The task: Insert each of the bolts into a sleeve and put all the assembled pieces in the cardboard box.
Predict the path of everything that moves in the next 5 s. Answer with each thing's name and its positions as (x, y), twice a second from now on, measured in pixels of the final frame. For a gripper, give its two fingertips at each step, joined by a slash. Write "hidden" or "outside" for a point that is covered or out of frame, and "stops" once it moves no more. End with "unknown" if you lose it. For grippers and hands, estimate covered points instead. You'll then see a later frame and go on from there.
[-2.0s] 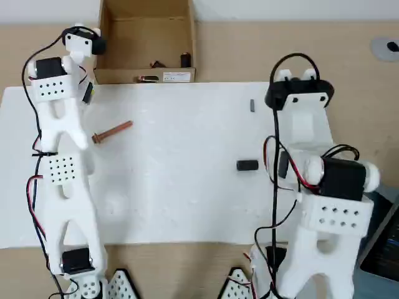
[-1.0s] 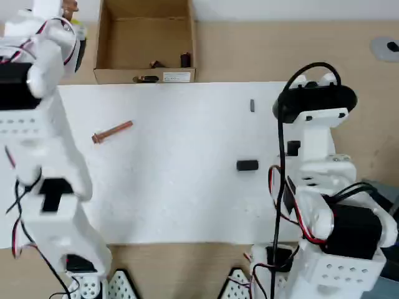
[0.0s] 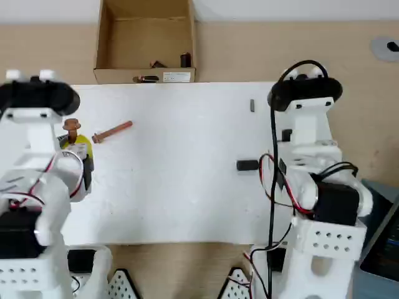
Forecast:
copper bolt: (73, 135) (78, 147) (94, 159) (135, 163) (147, 153) (152, 154) (157, 153) (157, 161) (166, 179) (178, 187) (196, 177)
black sleeve: (295, 135) (276, 140) (257, 156) (231, 169) (191, 176) (181, 180) (176, 182) (176, 183) (176, 183) (178, 185) (196, 175)
left gripper: (68, 136)/(79, 135) (74, 146)/(84, 144) (89, 155)/(99, 151) (126, 154)/(135, 151) (138, 143)/(148, 141) (142, 144)/(153, 142) (148, 143)/(159, 140) (146, 152)/(157, 150) (157, 171)/(168, 169) (164, 180)/(174, 184) (129, 172)/(137, 173)
right gripper: (297, 141)/(298, 129) (277, 146)/(279, 134) (256, 162)/(260, 150) (228, 174)/(235, 163) (188, 182)/(196, 171) (178, 185)/(187, 174) (173, 187)/(182, 175) (173, 188)/(182, 176) (173, 188)/(182, 176) (175, 189)/(184, 177) (192, 180)/(202, 169)

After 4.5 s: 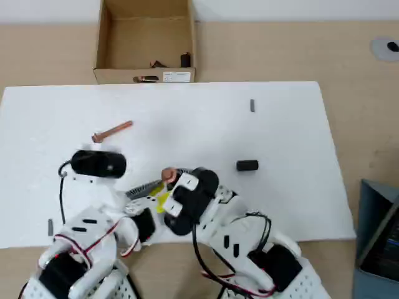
copper bolt: (178, 187) (196, 177) (214, 167) hidden hidden hidden hidden hidden hidden (176, 57) (176, 57)
black sleeve: (178, 185) (196, 175) (214, 166) hidden hidden hidden hidden hidden hidden (177, 53) (177, 53)
left gripper: (164, 180)/(174, 184) (129, 172)/(137, 173) (94, 163)/(100, 162) (88, 174)/(94, 173) (89, 183)/(95, 182) stops
right gripper: (175, 189)/(184, 177) (192, 180)/(202, 169) (210, 171)/(220, 162) (211, 134)/(221, 126) (198, 86)/(208, 79) (181, 56)/(190, 48) (176, 58)/(186, 49) (171, 61)/(182, 50) (178, 63)/(190, 49) (202, 64)/(214, 49) (223, 96)/(231, 78)

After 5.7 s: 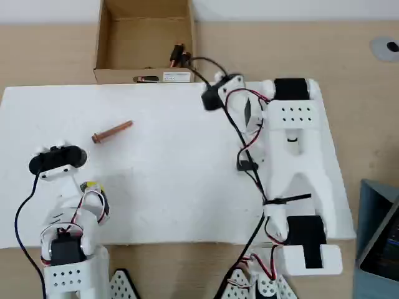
right gripper: (251, 151)/(250, 130) (250, 161)/(249, 140) (250, 170)/(248, 150) (249, 175)/(247, 155) (249, 175)/(247, 156) (248, 171)/(246, 156) (243, 162)/(241, 150) (243, 159)/(241, 148) (242, 157)/(240, 146) (242, 152)/(240, 141) (242, 143)/(241, 132)

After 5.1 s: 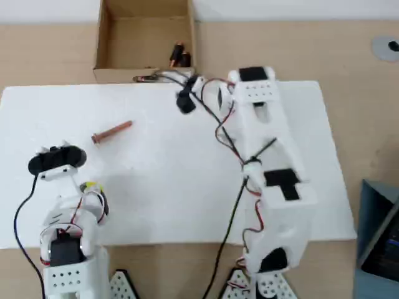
left gripper: (86, 183)/(92, 182) (86, 183)/(92, 182) (86, 183)/(92, 182) (79, 178)/(87, 174) (79, 169)/(89, 162) (90, 154)/(101, 144) (100, 141)/(112, 128) (103, 140)/(113, 126) (101, 141)/(108, 127) (100, 140)/(106, 127) (98, 139)/(103, 128)
right gripper: (242, 141)/(241, 130) (254, 140)/(254, 129) (267, 146)/(269, 134) (293, 154)/(296, 142) (311, 160)/(314, 149) (314, 165)/(318, 153) (317, 168)/(322, 157) (317, 168)/(322, 157) (317, 168)/(322, 157) (318, 167)/(323, 156) (321, 165)/(325, 154)

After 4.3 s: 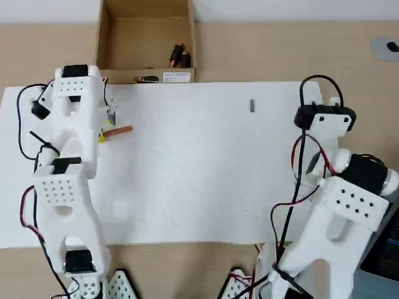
copper bolt: (112, 133) (109, 134) (105, 136) (107, 135) (117, 131) (122, 143) (124, 149) (129, 146) (145, 149) (157, 156) (163, 161)
left gripper: (101, 141)/(107, 126) (99, 139)/(104, 128) (96, 138)/(101, 129) (99, 133)/(105, 127) (108, 124)/(117, 119) (116, 133)/(125, 129) (118, 142)/(127, 139) (120, 141)/(131, 137) (134, 144)/(146, 140) (146, 150)/(158, 146) (153, 153)/(164, 150)
right gripper: (317, 168)/(322, 157) (320, 166)/(324, 155) (322, 164)/(327, 153) (322, 169)/(326, 158) (318, 185)/(322, 172) (302, 179)/(306, 166) (266, 174)/(271, 162) (222, 180)/(229, 169) (192, 187)/(201, 177) (187, 191)/(196, 181) (186, 190)/(196, 180)

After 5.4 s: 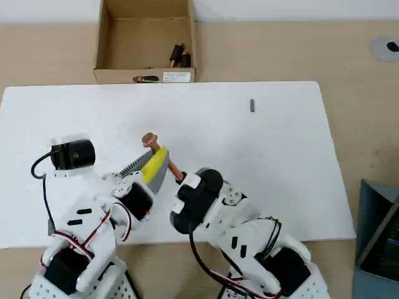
copper bolt: (163, 158) (171, 169) (179, 177) (187, 185) (199, 184) (211, 175) hidden hidden hidden hidden hidden
black sleeve: (188, 183) (188, 183) (189, 184) (189, 185) (197, 181) (209, 173) hidden hidden hidden hidden hidden
left gripper: (154, 149)/(165, 146) (161, 166)/(173, 163) (157, 166)/(172, 165) (153, 167)/(171, 168) (128, 166)/(142, 167) (93, 172)/(98, 171) (91, 185)/(97, 184) stops
right gripper: (186, 189)/(195, 179) (186, 190)/(195, 180) (186, 190)/(195, 181) (186, 191)/(195, 181) (194, 186)/(203, 177) (216, 168)/(226, 159) (222, 135)/(232, 127) (200, 95)/(209, 87) (178, 54)/(186, 47) (174, 59)/(183, 50) (170, 64)/(179, 53)

